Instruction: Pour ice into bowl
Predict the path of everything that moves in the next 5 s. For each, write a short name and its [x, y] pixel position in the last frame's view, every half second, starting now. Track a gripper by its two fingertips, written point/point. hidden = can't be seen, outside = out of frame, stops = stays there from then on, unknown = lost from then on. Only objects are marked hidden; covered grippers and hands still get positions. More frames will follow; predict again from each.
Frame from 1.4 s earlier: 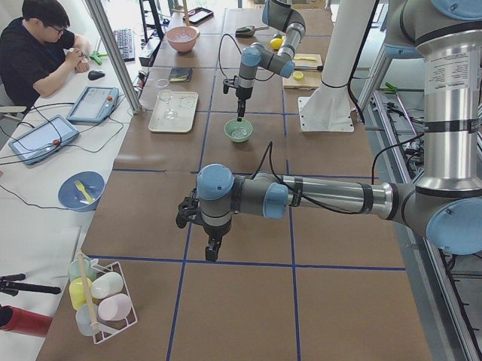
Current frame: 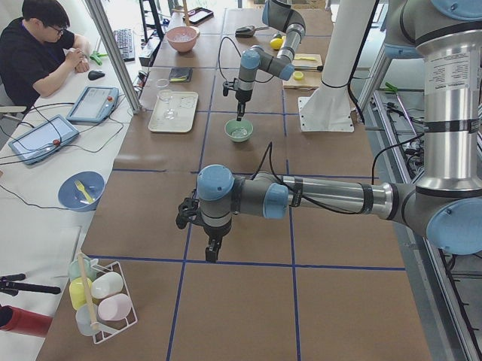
light green bowl: [238, 131] [236, 109] [233, 86] [229, 63] [237, 49] [242, 47] stops
robot's right gripper: [239, 120]/[239, 120] [237, 106]/[237, 106] [231, 73]/[231, 73] [227, 51]/[227, 51] [237, 40]/[237, 40] [242, 43]/[242, 42] [241, 43]/[241, 43] [238, 39]/[236, 35] [234, 16]/[231, 10] [238, 6]/outside [241, 6]/outside

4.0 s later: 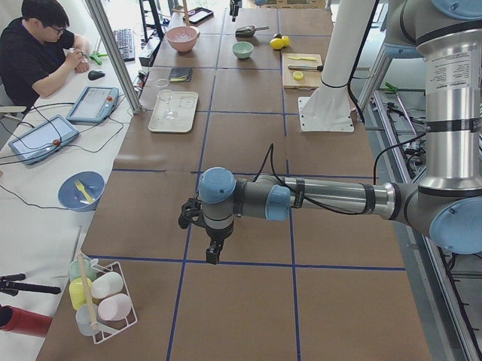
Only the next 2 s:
robot's right gripper: [234, 17]/[231, 11] [238, 6]/outside [241, 6]/outside stops

